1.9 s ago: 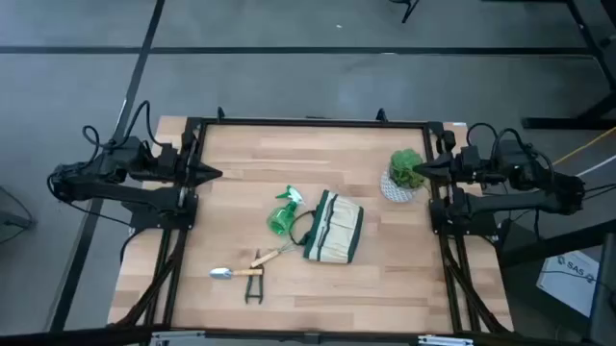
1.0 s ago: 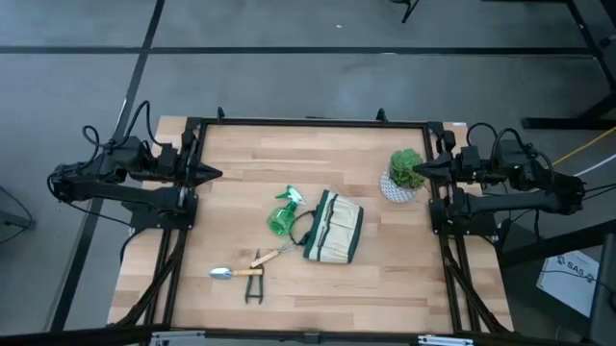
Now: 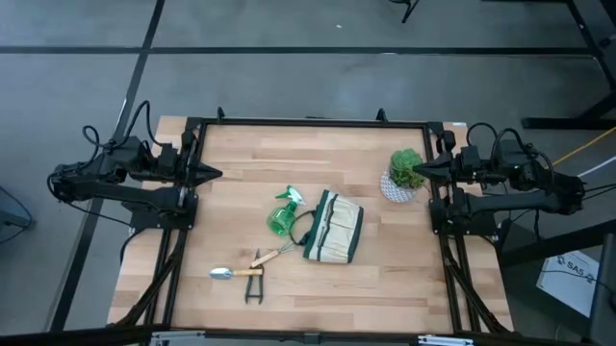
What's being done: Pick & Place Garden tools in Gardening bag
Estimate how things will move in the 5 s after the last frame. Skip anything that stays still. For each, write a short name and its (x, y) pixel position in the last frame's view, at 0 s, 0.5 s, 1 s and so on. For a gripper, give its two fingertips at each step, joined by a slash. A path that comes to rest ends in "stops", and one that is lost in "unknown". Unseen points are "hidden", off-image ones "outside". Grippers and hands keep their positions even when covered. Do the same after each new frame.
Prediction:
cream and green gardening bag: (332, 227) (332, 227) (332, 227) (332, 227) (332, 227) (332, 227) (334, 227) (338, 227) (339, 225) (323, 225) (301, 225)
green spray bottle: (284, 213) (284, 213) (284, 213) (284, 213) (284, 213) (284, 213) (284, 213) (284, 213) (284, 213) (276, 211) (271, 210)
robot's right gripper: (413, 169)/(413, 169) (404, 171)/(404, 171) (358, 199)/(358, 199) (339, 211)/(339, 211) (333, 218)/(333, 217) (333, 210)/(333, 210) (334, 213)/(334, 203) (338, 213)/(338, 206) (340, 204)/(340, 204) (318, 208)/(318, 207) (307, 215)/(307, 215)

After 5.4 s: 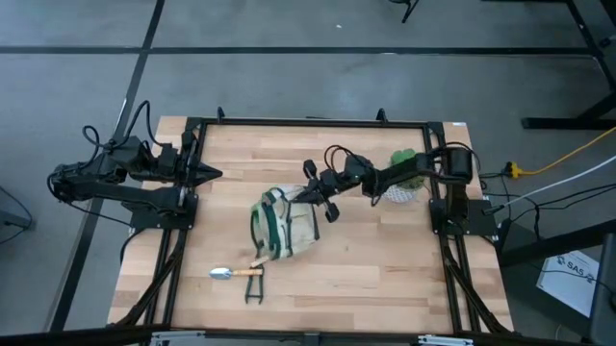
cream and green gardening bag: (286, 223) (291, 214) (293, 216) (293, 217) (293, 217) (294, 218) (296, 220) (299, 222) (299, 222) (301, 224) (302, 227)
robot's right gripper: (292, 200)/(292, 200) (291, 191)/(291, 190) (290, 195)/(288, 183) (299, 213)/(292, 201) (291, 210)/(285, 200) (293, 219)/(286, 211) (297, 225)/(289, 218) (302, 246)/(293, 240) (308, 243)/(299, 237) (305, 250)/(299, 240) (304, 252)/(300, 242)

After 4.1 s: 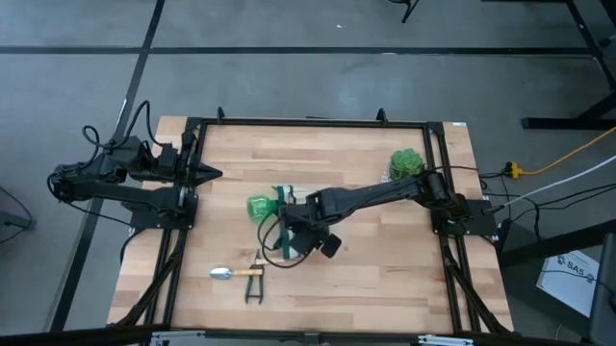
cream and green gardening bag: (299, 222) (301, 225) (302, 228) (305, 231) (305, 228) (306, 223) (296, 203) (305, 204) (317, 202) stops
robot's right gripper: (307, 244)/(298, 237) (304, 250)/(299, 240) (305, 254)/(301, 244) (310, 258)/(306, 245) (308, 249)/(306, 241) (308, 244)/(308, 243) (296, 225)/(296, 224) (305, 226)/(305, 226) (318, 224)/(318, 224) (315, 220)/(315, 219) (315, 215)/(315, 213)

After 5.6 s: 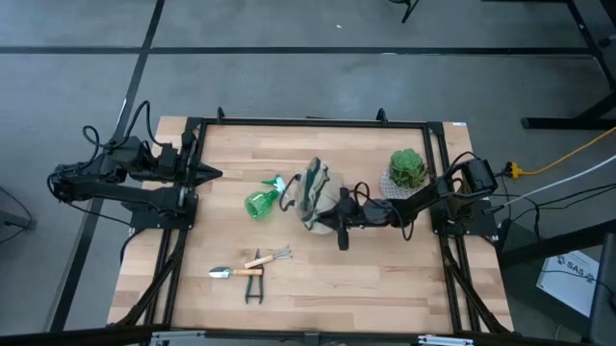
cream and green gardening bag: (319, 197) (321, 206) (321, 209) (318, 210) (319, 209) (321, 208) (323, 208) (325, 210) (328, 211) (330, 213) (332, 208)
robot's left gripper: (223, 173)/(223, 173) (223, 173)/(223, 173) (223, 173)/(223, 173) (223, 173)/(223, 173) (228, 165)/(228, 166) (277, 188)/(277, 189) (296, 205)/(296, 214) (303, 206)/(304, 215) (306, 218)/(306, 226) (319, 221)/(317, 229) (337, 216)/(335, 224)
robot's right gripper: (316, 220)/(316, 216) (316, 224)/(316, 219) (317, 236)/(317, 230) (318, 242)/(317, 237) (317, 235)/(316, 230) (322, 226)/(322, 221) (334, 228)/(335, 222) (343, 235)/(344, 230) (350, 230)/(352, 226) (348, 230)/(350, 226) (340, 226)/(342, 222)

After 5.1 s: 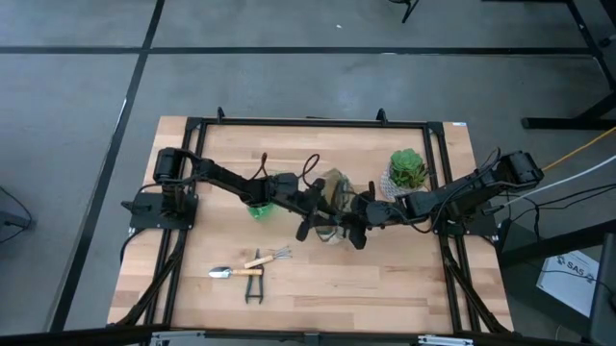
cream and green gardening bag: (333, 207) (332, 208) (333, 209) (337, 209) (341, 209) (344, 209) stops
robot's left gripper: (340, 218)/(338, 225) (346, 222)/(343, 229) (345, 220)/(343, 227) (340, 216)/(337, 223) (344, 215)/(342, 222) (345, 211)/(342, 223) (331, 204)/(327, 216) (334, 216)/(329, 227) (338, 219)/(332, 230) (341, 221)/(336, 230) (338, 226)/(337, 228)
robot's right gripper: (338, 223)/(340, 219) (336, 222)/(338, 217) (337, 226)/(339, 222) (342, 245)/(343, 240) (347, 248)/(347, 244) (352, 246)/(350, 240) (353, 234)/(351, 227) (353, 240)/(350, 234) (356, 242)/(350, 228) (358, 239)/(351, 228) (356, 233)/(355, 232)

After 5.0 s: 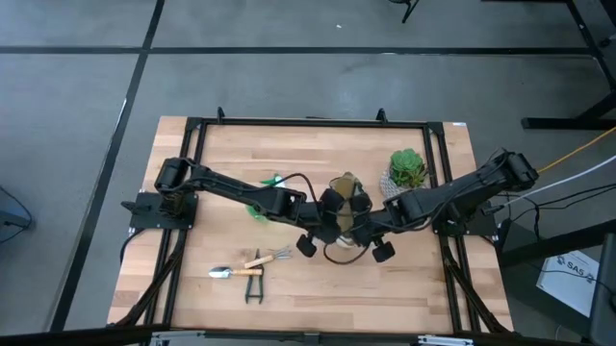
robot's left gripper: (338, 226)/(337, 228) (337, 223)/(337, 224) (338, 227)/(337, 229) (338, 222)/(336, 229) (326, 216)/(324, 224) (286, 207)/(284, 215) (253, 198)/(251, 207) (243, 193)/(242, 202) (240, 188)/(240, 196) (243, 192)/(243, 199) (244, 192)/(243, 199)
robot's right gripper: (356, 233)/(355, 232) (359, 234)/(359, 233) (359, 238)/(359, 237) (359, 240)/(359, 235) (358, 240)/(358, 235) (360, 242)/(359, 237) (359, 242)/(359, 237) (354, 243)/(354, 238) (352, 237)/(352, 232) (355, 245)/(354, 240) (351, 250)/(350, 243)

